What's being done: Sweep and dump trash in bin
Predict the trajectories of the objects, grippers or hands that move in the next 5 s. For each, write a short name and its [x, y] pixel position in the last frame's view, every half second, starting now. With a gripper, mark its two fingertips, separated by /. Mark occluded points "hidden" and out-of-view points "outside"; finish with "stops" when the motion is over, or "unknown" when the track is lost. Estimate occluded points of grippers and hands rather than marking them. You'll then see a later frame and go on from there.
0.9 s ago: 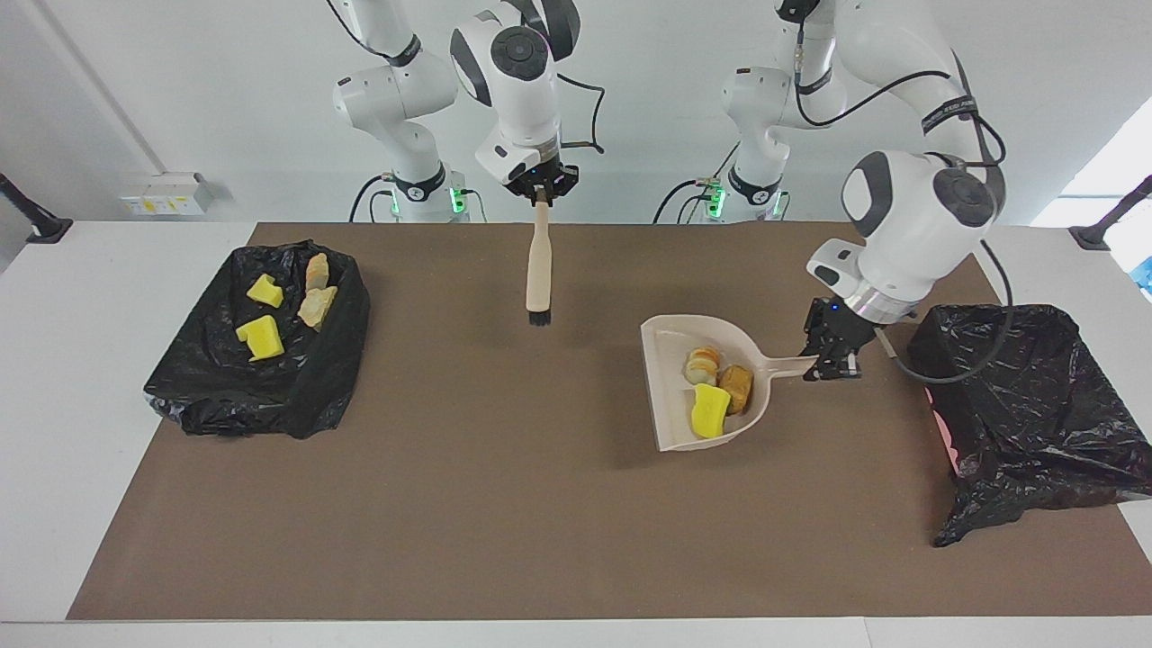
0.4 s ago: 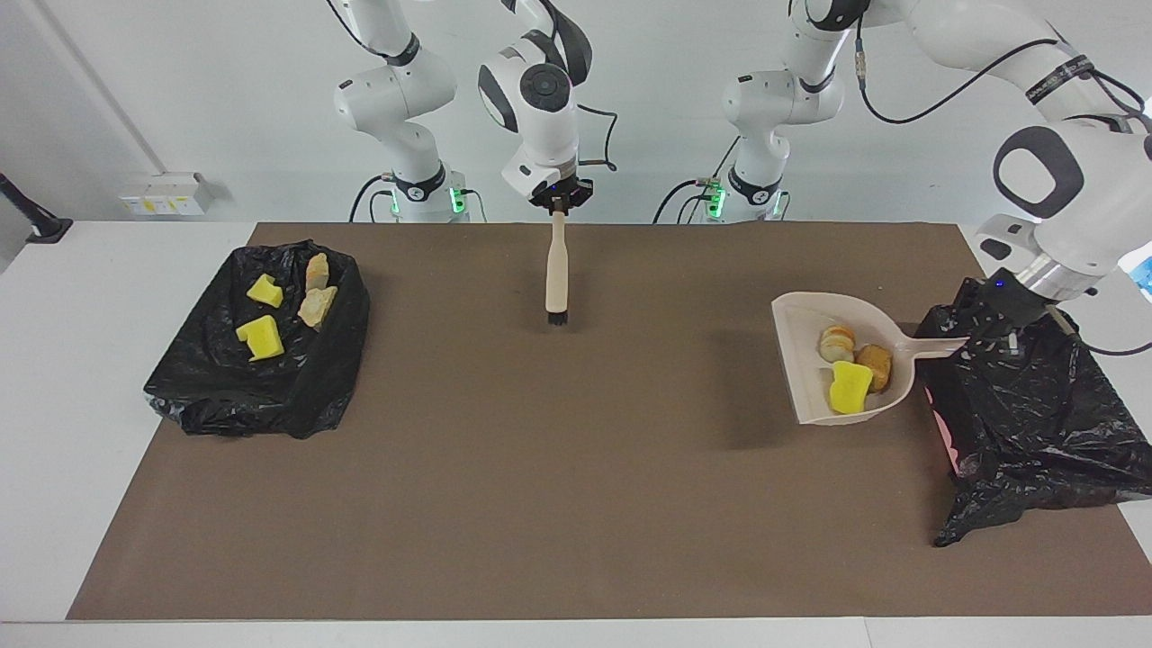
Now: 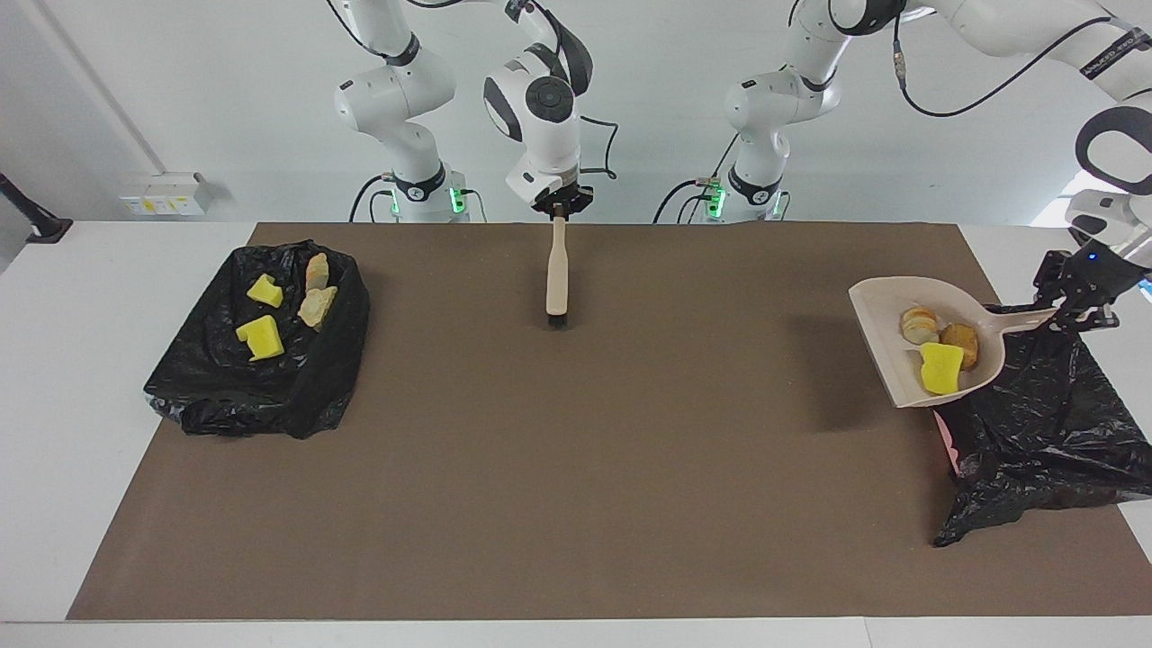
beige dustpan: [929, 340] [1007, 333] [1081, 364] [1113, 376] [1097, 354] [1027, 345] [921, 353] [791, 364] [670, 370] [585, 391] [551, 402]
yellow sponge piece: [940, 367] [1018, 360] [1078, 394] [1023, 449] [1030, 459] stops
pale bread piece: [920, 326] [993, 319] [1038, 349] [975, 358] [968, 362] hidden [976, 360] stops
golden-brown bread piece: [959, 346] [1038, 335] [1076, 362] [1006, 415] stops
robot's left gripper: [1031, 318]/[1041, 333] [1122, 296]/[1134, 311] outside outside outside outside [1025, 290]/[1038, 306] [868, 288]/[883, 301] [712, 280]/[729, 288] [603, 307]/[619, 311] [564, 322]/[580, 325]
robot's right gripper: [554, 217]/[566, 218] [557, 225]/[569, 225] [548, 227]/[589, 227] [527, 252]/[573, 254] [459, 269]/[512, 273] [403, 264]/[461, 270] [410, 260]/[469, 265] [391, 233]/[452, 240] [326, 193]/[391, 199] [263, 196]/[325, 203] [271, 189]/[332, 195]

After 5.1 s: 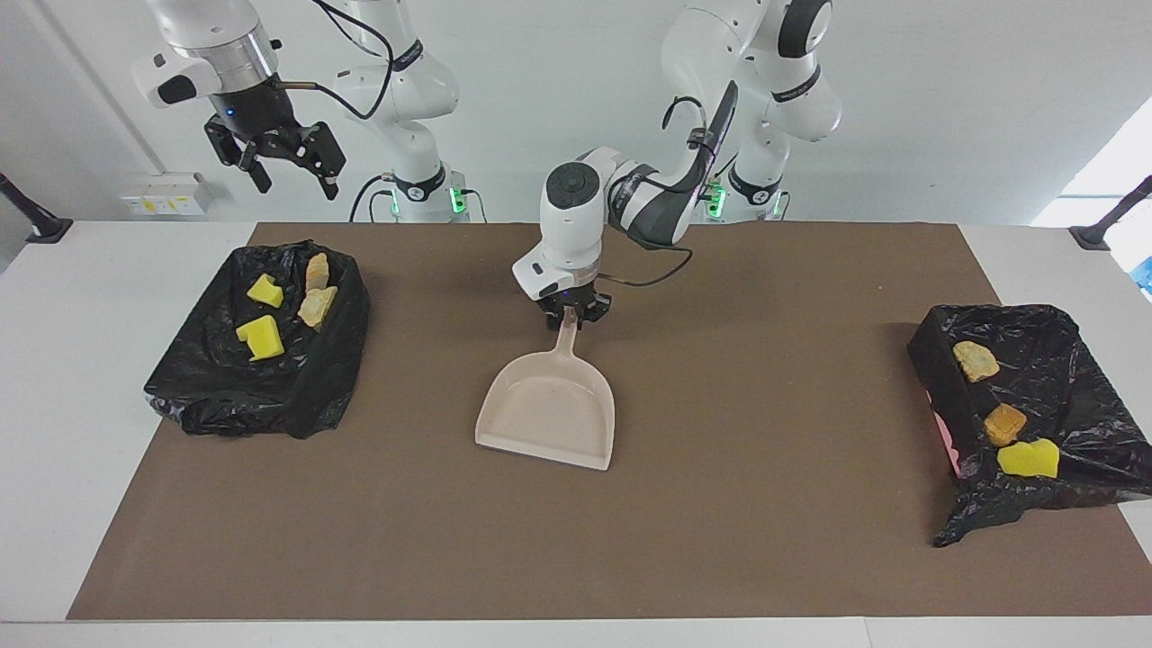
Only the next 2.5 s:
robot's left gripper: [561, 324]/[578, 327] [600, 332]/[653, 337] [712, 349]/[769, 355] [848, 313]/[910, 321] [918, 253]/[981, 256] [915, 224]/[977, 226]

